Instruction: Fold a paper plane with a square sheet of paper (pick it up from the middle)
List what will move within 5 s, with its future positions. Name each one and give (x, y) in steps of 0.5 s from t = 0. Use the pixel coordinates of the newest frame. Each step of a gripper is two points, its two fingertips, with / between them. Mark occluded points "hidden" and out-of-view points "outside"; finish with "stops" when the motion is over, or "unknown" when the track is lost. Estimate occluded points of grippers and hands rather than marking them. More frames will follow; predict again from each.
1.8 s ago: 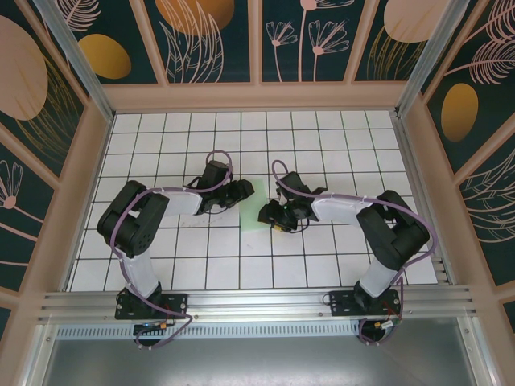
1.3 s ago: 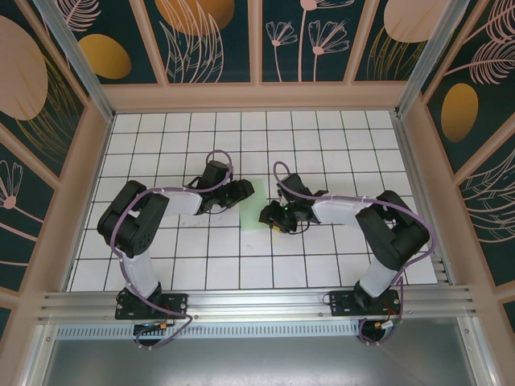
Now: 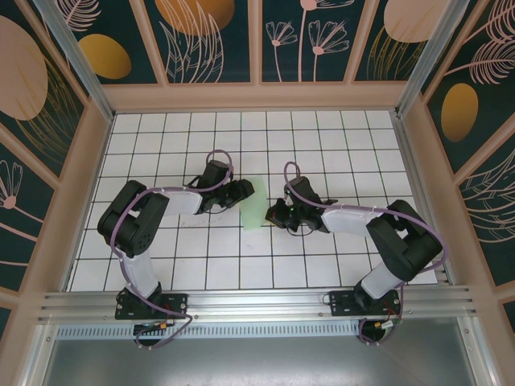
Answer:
robot's right gripper: (267, 218)/(267, 218) (259, 210)/(259, 210) (257, 209)/(257, 209) (252, 206)/(253, 206) (250, 206)/(250, 206) (248, 206)/(248, 206) stops

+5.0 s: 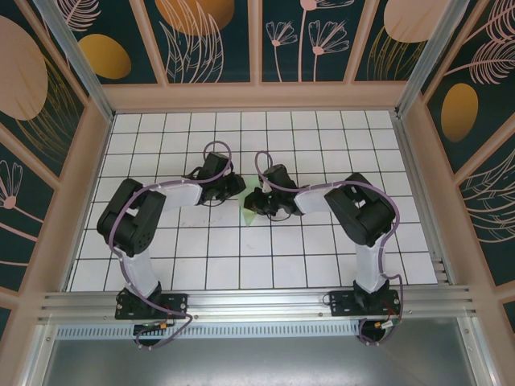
robot's left gripper: (238, 188)/(242, 186) (222, 188)/(227, 185) (229, 192)/(232, 190) (242, 196)/(242, 196) (243, 202)/(243, 202) stops
robot's right gripper: (245, 206)/(247, 207) (241, 204)/(246, 206) (245, 206)/(247, 207) (247, 207)/(247, 207) (247, 207)/(247, 207) (246, 207)/(247, 207) (252, 214)/(252, 214) (249, 220)/(249, 220) (251, 223)/(251, 223) (248, 222)/(248, 222) (247, 224)/(247, 224)

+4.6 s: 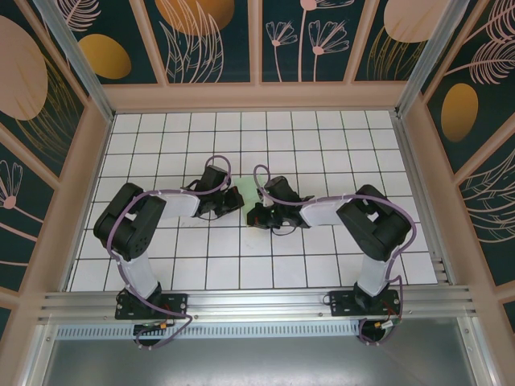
robot's left gripper: (241, 204)/(242, 204) (241, 204)/(242, 203) (241, 203)/(242, 203) (242, 202)/(242, 202) (243, 195)/(245, 194) (250, 214)/(250, 213) (249, 219)/(250, 218) stops
robot's right gripper: (247, 222)/(247, 222) (247, 223)/(247, 223) (253, 205)/(253, 205) (255, 209)/(255, 209) (256, 208)/(256, 208) (256, 208)/(256, 208) (256, 208)/(256, 208) (258, 202)/(258, 202) (258, 206)/(258, 206) (267, 192)/(268, 192) (255, 210)/(255, 210)

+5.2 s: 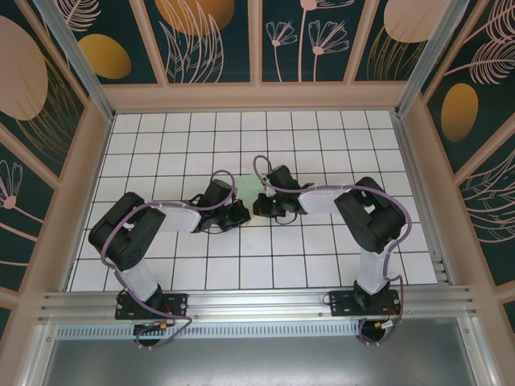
robot's left gripper: (248, 218)/(249, 218) (248, 217)/(248, 217) (248, 217)/(248, 217) (246, 217)/(246, 217) (250, 211)/(250, 211) (248, 217)/(249, 217) (245, 222)/(246, 222) (244, 224)/(245, 224) (239, 211)/(239, 211) (248, 196)/(249, 196) (242, 200)/(242, 200)
robot's right gripper: (255, 211)/(255, 211) (266, 194)/(266, 194) (256, 195)/(257, 195) (255, 205)/(255, 205) (255, 205)/(255, 205) (254, 205)/(254, 205) (254, 205)/(254, 205) (254, 205)/(254, 205) (255, 202)/(257, 203) (263, 190)/(271, 194) (263, 191)/(271, 196)

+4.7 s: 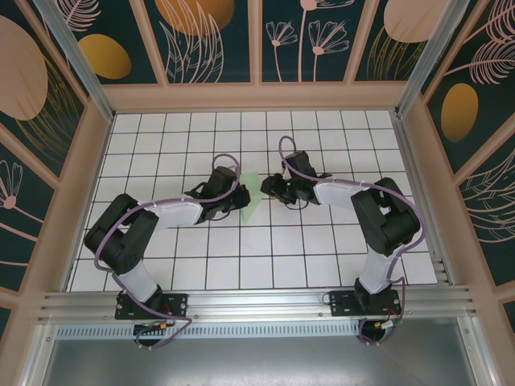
light green sheet of paper: (248, 195) (248, 195) (248, 195) (248, 195) (255, 193) (264, 191) (267, 189) (266, 189) (267, 189) (271, 189) (274, 190)
robot's left gripper: (247, 197)/(248, 197) (240, 201)/(241, 201) (240, 201)/(241, 201) (240, 201)/(241, 201) (237, 191)/(242, 189) (234, 191)/(249, 194) (242, 190)/(256, 201) (251, 189)/(260, 200) (255, 194)/(258, 199) (260, 196)/(262, 199) (263, 199)/(265, 200)
robot's right gripper: (263, 189)/(271, 194) (263, 193)/(271, 198) (259, 194)/(265, 197) (257, 197)/(260, 199) (267, 187)/(267, 187) (270, 190)/(270, 190) (273, 192)/(273, 192) (270, 191)/(270, 191) (268, 186)/(271, 192) (274, 182)/(282, 191) (273, 184)/(279, 189)

